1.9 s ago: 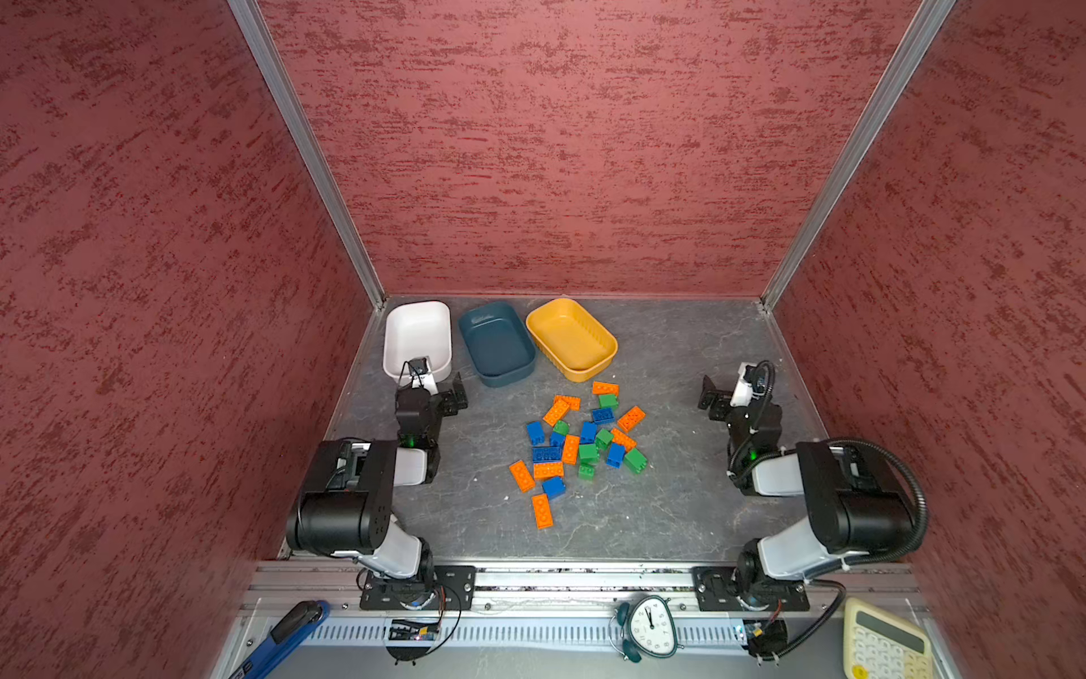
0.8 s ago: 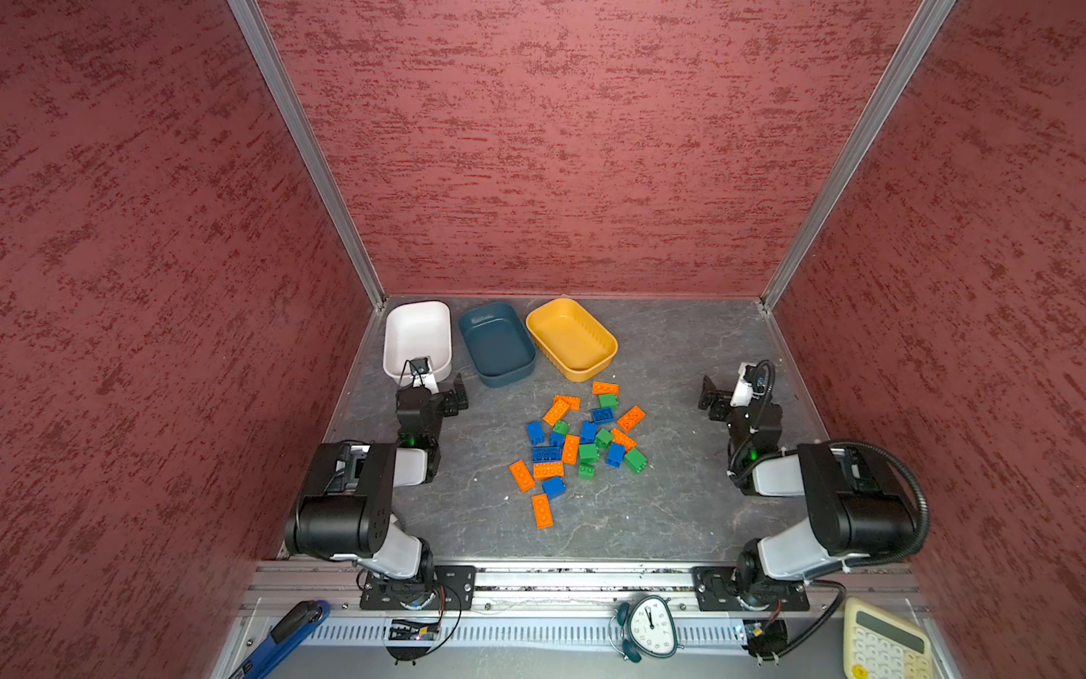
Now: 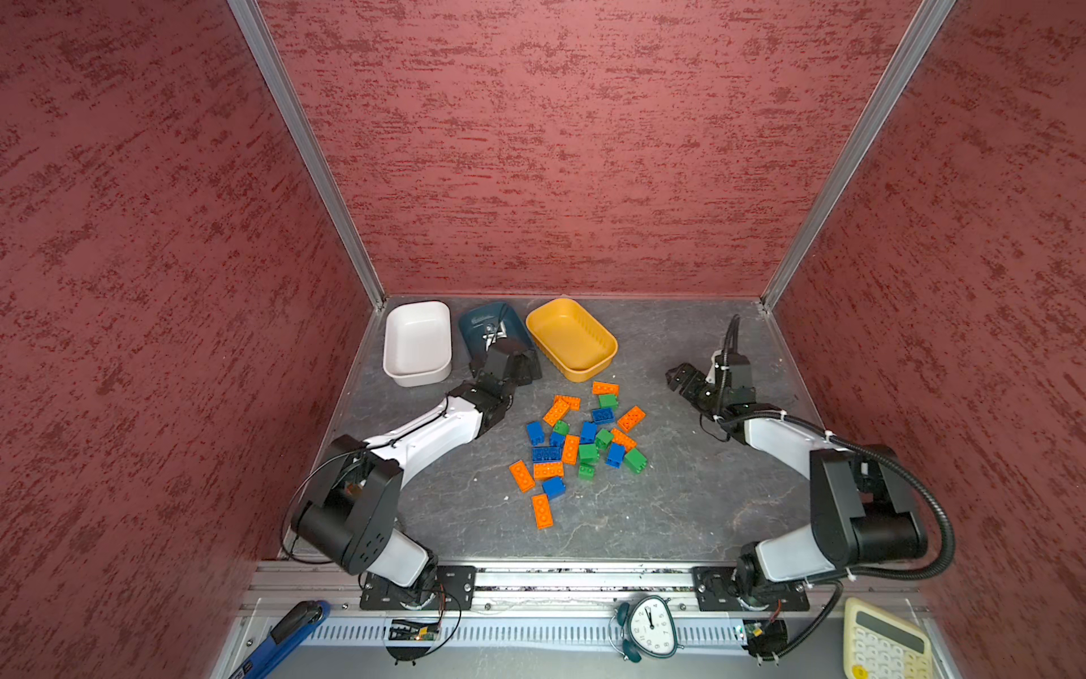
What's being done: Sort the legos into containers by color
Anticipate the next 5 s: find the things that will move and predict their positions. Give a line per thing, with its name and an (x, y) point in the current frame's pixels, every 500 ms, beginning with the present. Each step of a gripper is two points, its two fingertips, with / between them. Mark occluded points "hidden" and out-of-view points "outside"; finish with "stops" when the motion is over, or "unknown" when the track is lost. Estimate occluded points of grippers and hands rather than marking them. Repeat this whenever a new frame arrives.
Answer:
orange lego brick: (555, 412) (555, 412) (555, 412) hidden hidden hidden (428, 358) stops
orange lego brick: (631, 418) (631, 418) (631, 418) (631, 418) (631, 418) (631, 418) (631, 418) (631, 418) hidden hidden (626, 387)
robot's left gripper: (491, 359)/(530, 352) (544, 402)/(569, 413) (557, 410)/(566, 415) (532, 379)/(543, 382) (432, 341)/(442, 336) (413, 335)/(423, 330) (409, 349)/(438, 332) (467, 352)/(505, 343) (472, 357)/(511, 348) (469, 358)/(507, 348) (486, 362)/(524, 354)
robot's right gripper: (667, 373)/(694, 395) (664, 381)/(693, 404) (662, 377)/(692, 398) (652, 374)/(682, 394) (652, 367)/(682, 388) (652, 367)/(682, 388) (652, 366)/(681, 387) (639, 384)/(667, 401) (621, 413)/(652, 422) (629, 430)/(653, 433) (631, 426)/(643, 425)

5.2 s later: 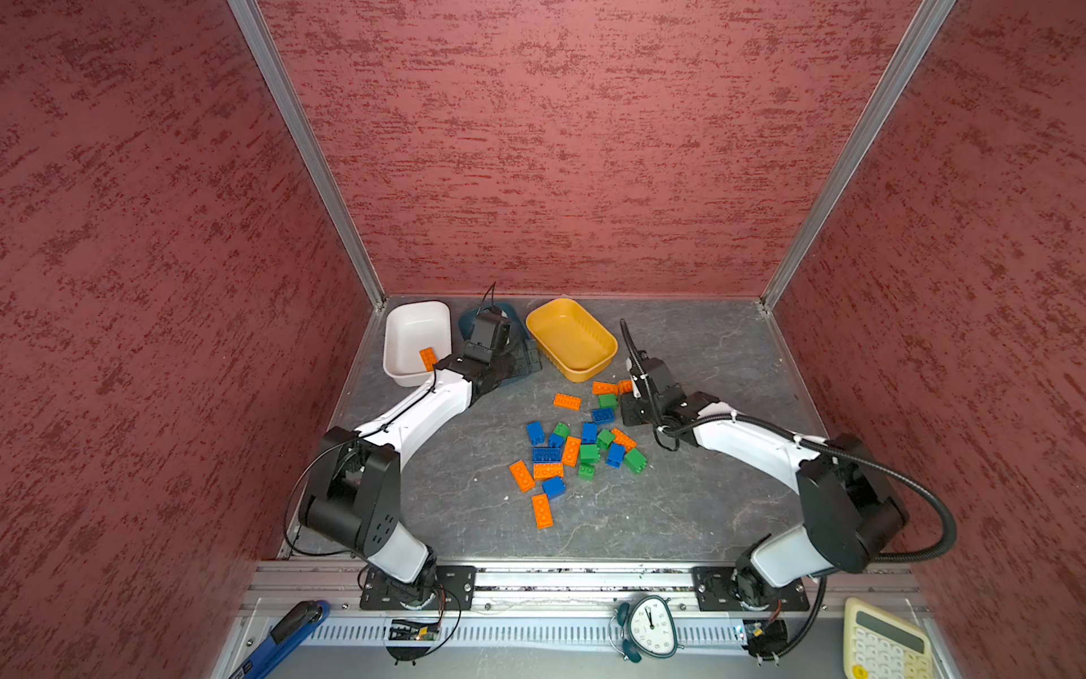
orange lego brick: (626, 387) (591, 379) (572, 376) (554, 368) hidden hidden hidden (435, 342) stops
robot's left gripper: (503, 360)/(539, 353) (544, 363)/(571, 358) (567, 370)/(579, 368) (563, 366)/(569, 366) (476, 333)/(484, 332) (424, 336)/(432, 335) (418, 329)/(429, 327) (418, 336)/(454, 327) (483, 366)/(522, 360) (513, 424)/(545, 416) (530, 434)/(541, 431)
robot's right gripper: (621, 404)/(633, 402) (580, 393)/(589, 386) (562, 390)/(569, 381) (557, 383)/(576, 366) (593, 372)/(629, 367) (605, 363)/(643, 362) (612, 364)/(651, 364) (613, 365)/(652, 366) (614, 369)/(653, 371) stops

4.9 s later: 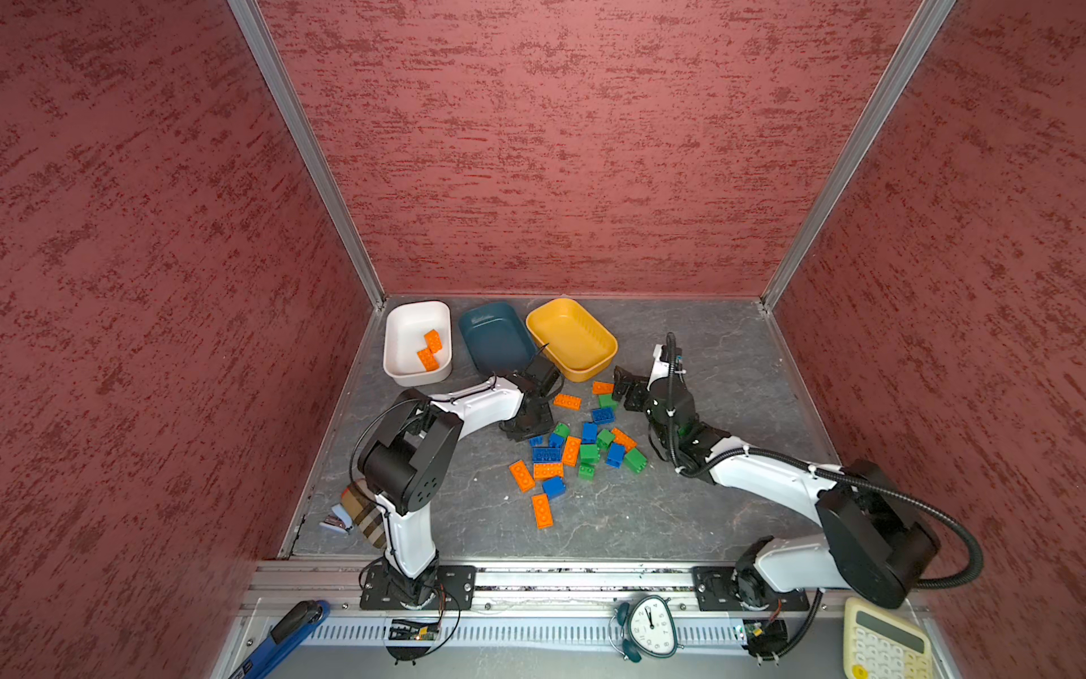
blue lego brick: (535, 431) (536, 430) (522, 382) hidden (494, 324) stops
green lego brick: (608, 401) (608, 401) (608, 401) (608, 401) (608, 401) hidden hidden hidden (585, 363) hidden (558, 326)
robot's left gripper: (529, 434)/(541, 431) (530, 428)/(541, 425) (515, 379)/(526, 375) (489, 328)/(499, 324) (483, 320)/(497, 315) (487, 321)/(519, 312) (487, 314)/(523, 307) (476, 322)/(514, 314) (454, 331)/(494, 323) (437, 352)/(477, 339) (471, 374)/(510, 366)
robot's right gripper: (616, 369)/(654, 375) (607, 367)/(644, 371) (598, 375)/(635, 379) (588, 376)/(623, 379) (586, 386)/(622, 387) (584, 397)/(618, 395) (597, 401)/(621, 401) (600, 400)/(616, 399) (587, 377)/(603, 374) (569, 326)/(584, 325) (554, 316)/(576, 314)

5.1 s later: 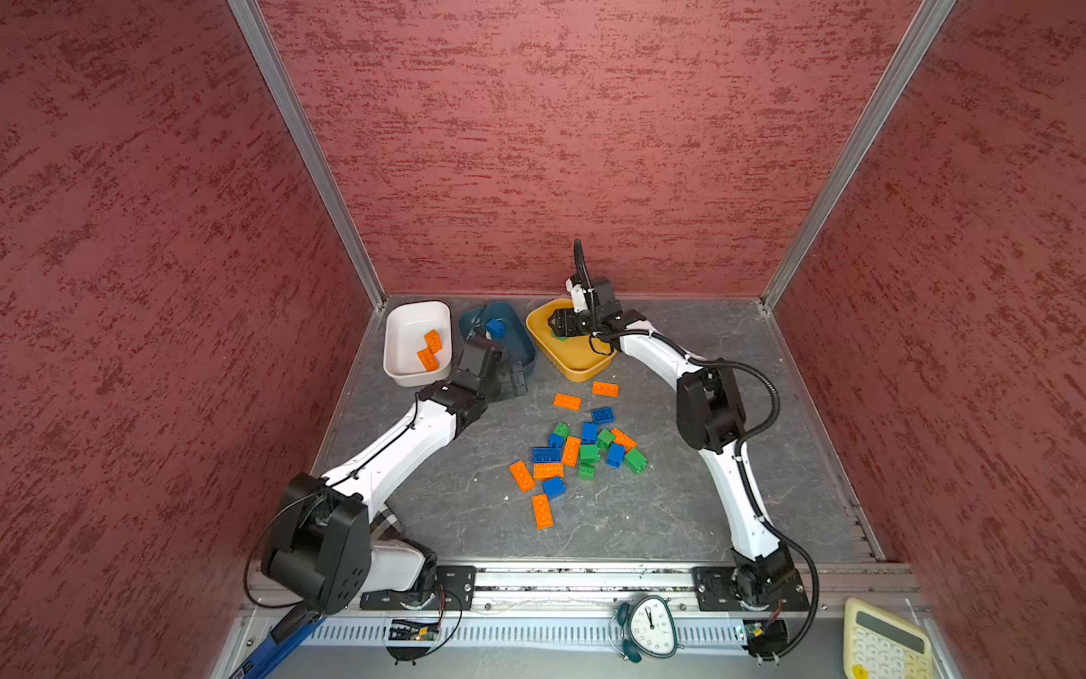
orange lego brick: (567, 402) (567, 402) hidden hidden hidden hidden hidden hidden hidden hidden (406, 348)
robot's left gripper: (481, 380)/(520, 373) (533, 398)/(570, 403) (549, 400)/(581, 408) (558, 398)/(579, 403) (550, 407)/(572, 412) (532, 369)/(556, 370) (455, 341)/(479, 334) (405, 333)/(426, 322) (395, 331)/(419, 317) (405, 342)/(436, 325) (481, 368)/(519, 361)
robot's right gripper: (551, 319)/(575, 317) (590, 331)/(624, 338) (639, 356)/(674, 371) (649, 355)/(685, 370) (621, 357)/(657, 361) (599, 359)/(633, 360) (601, 351)/(635, 355) (603, 350)/(637, 355) (607, 350)/(641, 356) (608, 351)/(643, 357) (610, 370)/(645, 375)

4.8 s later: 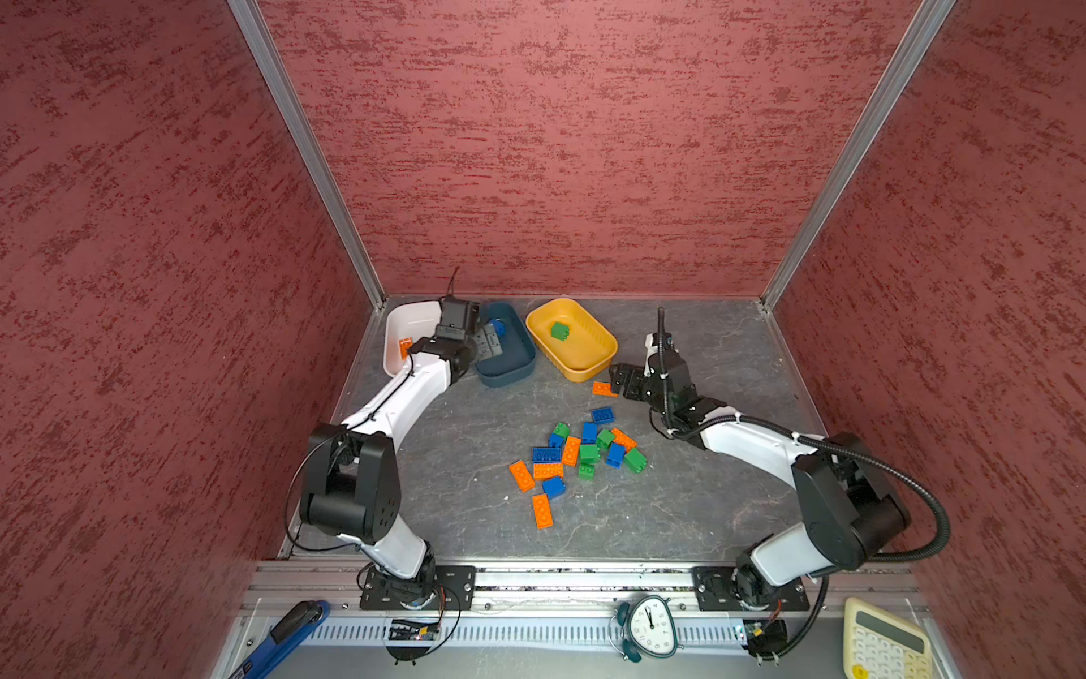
green lego brick: (562, 429) (562, 429) hidden hidden hidden hidden (580, 345) stops
robot's left gripper: (452, 352)/(489, 340) (531, 408)/(560, 414) (553, 428)/(568, 434) (557, 429)/(566, 433) (555, 377)/(564, 379) (573, 328)/(582, 328) (562, 329)/(591, 329) (553, 333)/(589, 336) (542, 396)/(579, 406) (542, 439)/(565, 448) (544, 439)/(563, 447)
robot's right gripper: (611, 368)/(646, 374) (611, 369)/(646, 375) (612, 369)/(647, 375) (613, 369)/(648, 374) (613, 370)/(648, 374) (613, 371)/(648, 375) (611, 372)/(647, 375) (601, 379)/(635, 378) (592, 375)/(624, 373) stops

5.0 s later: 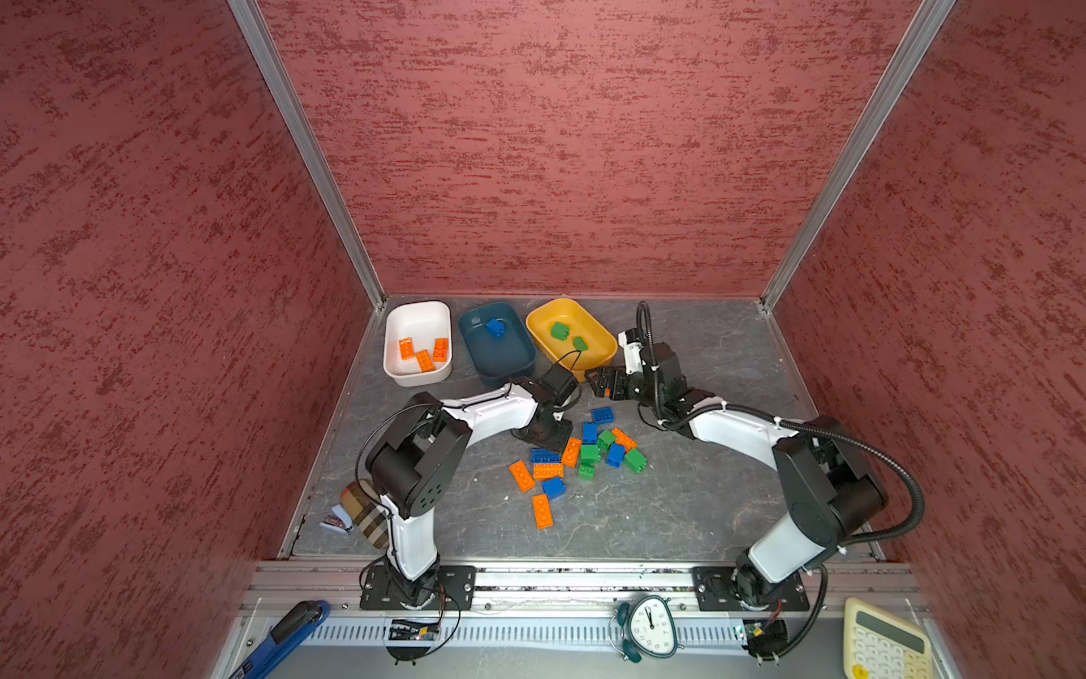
orange lego brick: (606, 389) (606, 389) hidden hidden hidden hidden hidden hidden hidden (584, 392) (579, 389)
robot's left gripper: (544, 439)/(563, 447) (550, 437)/(561, 441) (536, 425)/(546, 427) (510, 361)/(520, 358) (499, 333)/(509, 329) (492, 334)/(521, 326) (480, 340)/(514, 332) (478, 343)/(513, 335) (501, 337)/(539, 336) (558, 364)/(587, 372) (573, 389)/(585, 393)
robot's right gripper: (585, 374)/(615, 372) (577, 379)/(608, 373) (574, 383)/(606, 375) (585, 385)/(619, 380) (594, 391)/(630, 388) (593, 393)/(627, 398) (594, 386)/(624, 390) (594, 388)/(620, 390) (599, 405)/(622, 401) (576, 400)/(595, 386) (565, 397)/(582, 377)

